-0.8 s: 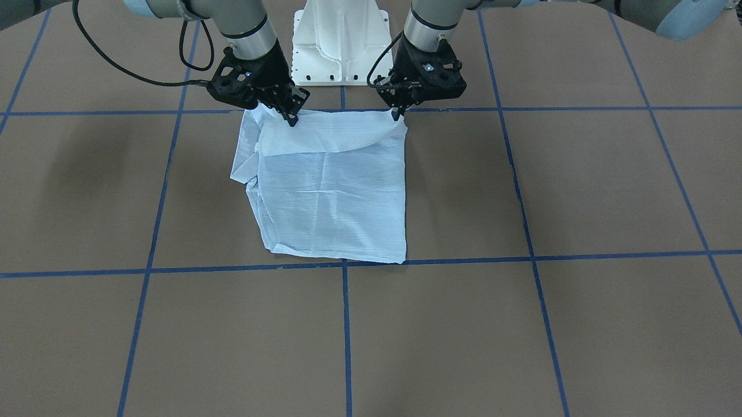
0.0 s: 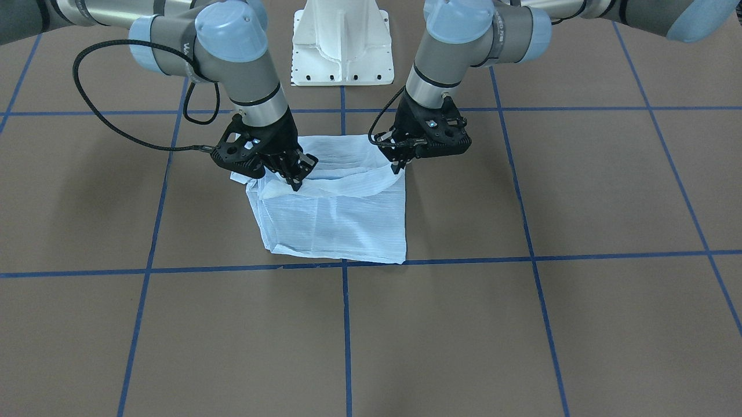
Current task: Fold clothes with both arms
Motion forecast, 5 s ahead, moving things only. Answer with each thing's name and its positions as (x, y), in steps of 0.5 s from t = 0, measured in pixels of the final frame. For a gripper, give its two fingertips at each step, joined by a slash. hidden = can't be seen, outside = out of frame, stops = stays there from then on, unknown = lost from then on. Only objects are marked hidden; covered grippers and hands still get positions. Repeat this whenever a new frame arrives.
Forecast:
robot's left gripper: (395, 173)/(394, 173) (393, 199)/(393, 199) (393, 223)/(393, 223) (395, 231)/(395, 231) (411, 231)/(387, 236) (446, 241)/(407, 250) (554, 261)/(509, 264) (712, 255)/(654, 249) outside outside outside
robot's right gripper: (297, 187)/(297, 187) (298, 211)/(297, 211) (299, 228)/(299, 228) (300, 237)/(299, 237) (308, 244)/(286, 235) (280, 261)/(240, 249) (173, 287)/(122, 282) (29, 282)/outside outside outside outside

